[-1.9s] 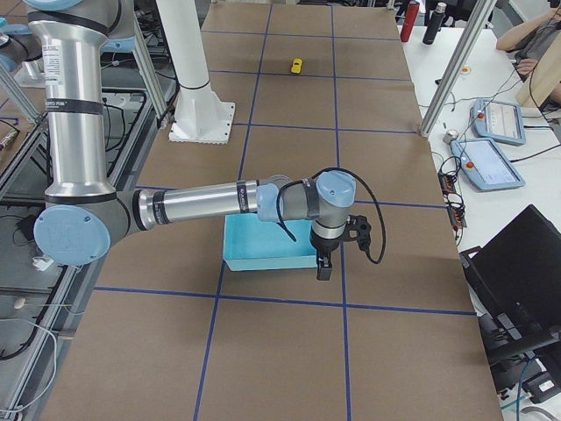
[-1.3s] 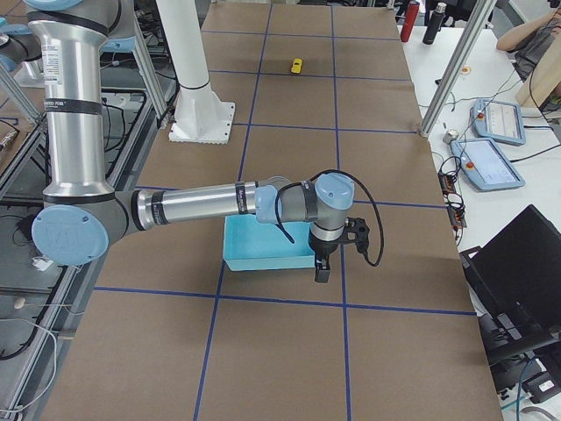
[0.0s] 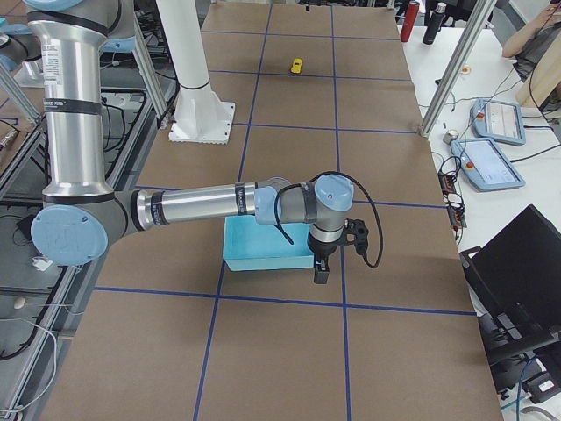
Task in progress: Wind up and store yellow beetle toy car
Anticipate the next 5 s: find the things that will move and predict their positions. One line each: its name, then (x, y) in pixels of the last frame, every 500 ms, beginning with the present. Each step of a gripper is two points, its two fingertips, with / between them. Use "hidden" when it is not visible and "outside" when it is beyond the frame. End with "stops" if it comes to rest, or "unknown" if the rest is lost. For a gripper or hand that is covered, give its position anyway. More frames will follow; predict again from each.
robot's left gripper: (319, 7)/(309, 12) (316, 21)/(303, 25) (310, 36)/(295, 38) (302, 49)/(286, 50) (298, 56)/(282, 56) (302, 57)/(286, 57) (303, 60)/(287, 60) (304, 62)/(289, 62) (303, 65)/(292, 65) stops

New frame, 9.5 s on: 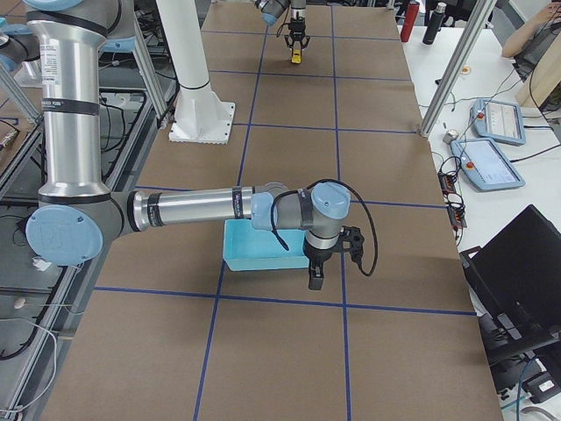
yellow beetle toy car: (296, 56) (295, 55) (295, 59) (294, 62) (291, 72) (286, 97) (282, 114) (282, 115) (282, 116) hidden hidden
robot's left gripper: (301, 56)/(293, 56) (300, 56)/(293, 55) (300, 55)/(292, 55) (300, 55)/(292, 54) (304, 52)/(289, 52) (304, 52)/(289, 51) (305, 51)/(290, 51) (307, 48)/(291, 48) (314, 27)/(301, 30) (315, 3)/(305, 9) outside
robot's right gripper: (311, 258)/(312, 287) (311, 258)/(312, 287) (311, 258)/(312, 287) (311, 258)/(312, 287) (311, 258)/(312, 287) (311, 258)/(312, 286) (313, 256)/(314, 284) (322, 244)/(326, 271) (335, 208)/(345, 232) (329, 169)/(344, 188) (317, 136)/(335, 151)

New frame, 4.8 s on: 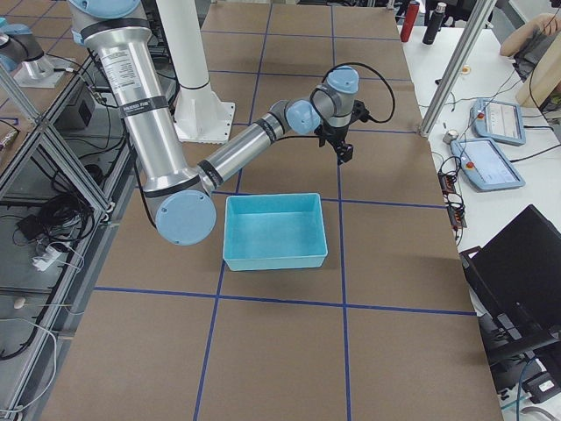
robot's right gripper: (323, 148)/(340, 164) (306, 120)/(325, 133) (296, 106)/(317, 114) (277, 107)/(297, 112) (268, 107)/(287, 111) (270, 107)/(289, 111) (271, 105)/(290, 107) (272, 110)/(291, 113) (275, 114)/(293, 116) (274, 117)/(292, 118) (273, 118)/(288, 119)

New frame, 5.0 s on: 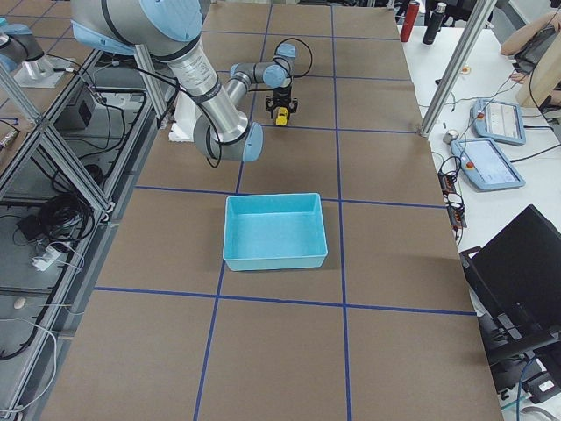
yellow beetle toy car: (282, 117) (293, 113) (304, 114) (313, 144) (321, 175) (320, 202) (305, 228) (301, 242) (305, 248) (309, 253) hidden
robot's right gripper: (272, 118)/(288, 119) (280, 117)/(290, 117) (300, 114)/(310, 114) (314, 136)/(325, 138) (328, 167)/(340, 171) (309, 208)/(320, 215) (295, 234)/(305, 241) (297, 233)/(308, 241) (294, 224)/(314, 241) (299, 231)/(319, 250) (318, 286)/(331, 317)

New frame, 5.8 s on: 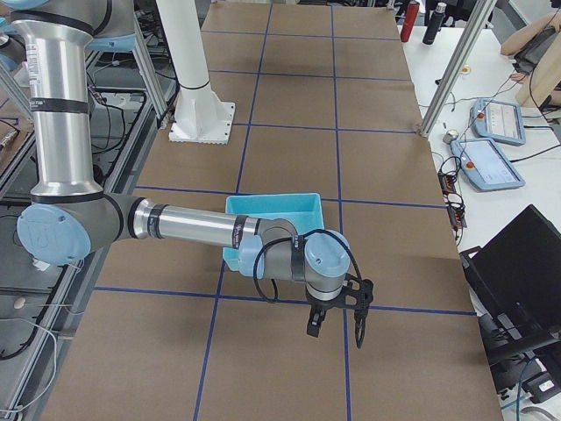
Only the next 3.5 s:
robot's right gripper: (324, 296)/(315, 329) (327, 285)/(319, 317) (317, 281)/(314, 313) (313, 283)/(310, 315) (310, 285)/(307, 317) stops

